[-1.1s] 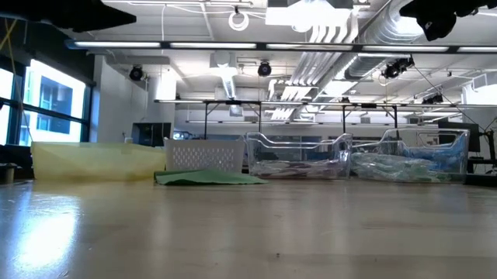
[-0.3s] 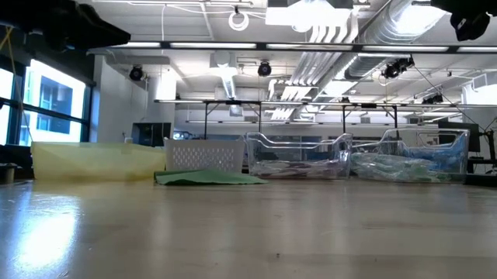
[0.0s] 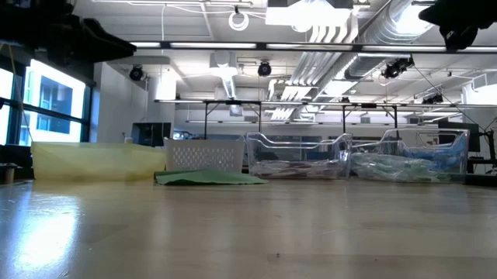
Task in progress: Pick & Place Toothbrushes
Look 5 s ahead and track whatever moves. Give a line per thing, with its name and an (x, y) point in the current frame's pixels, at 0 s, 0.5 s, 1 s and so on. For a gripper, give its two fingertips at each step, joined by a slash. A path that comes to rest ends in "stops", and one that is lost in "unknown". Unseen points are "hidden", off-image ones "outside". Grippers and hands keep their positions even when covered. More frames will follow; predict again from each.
robot's left gripper: (137, 47)/(134, 51) (139, 54)/(137, 58) (139, 64)/(136, 69) (139, 63)/(135, 69) (139, 62)/(135, 67) (138, 66)/(133, 72) (138, 66)/(132, 72) (134, 50)/(125, 57) (122, 56)/(118, 59) (119, 81)/(118, 81) (118, 85)/(117, 85)
robot's right gripper: (419, 15)/(419, 15) (402, 23)/(402, 23) (398, 34)/(398, 34) (398, 42)/(398, 42) (390, 65)/(390, 65) (399, 65)/(399, 65) (405, 66)/(405, 66) stops

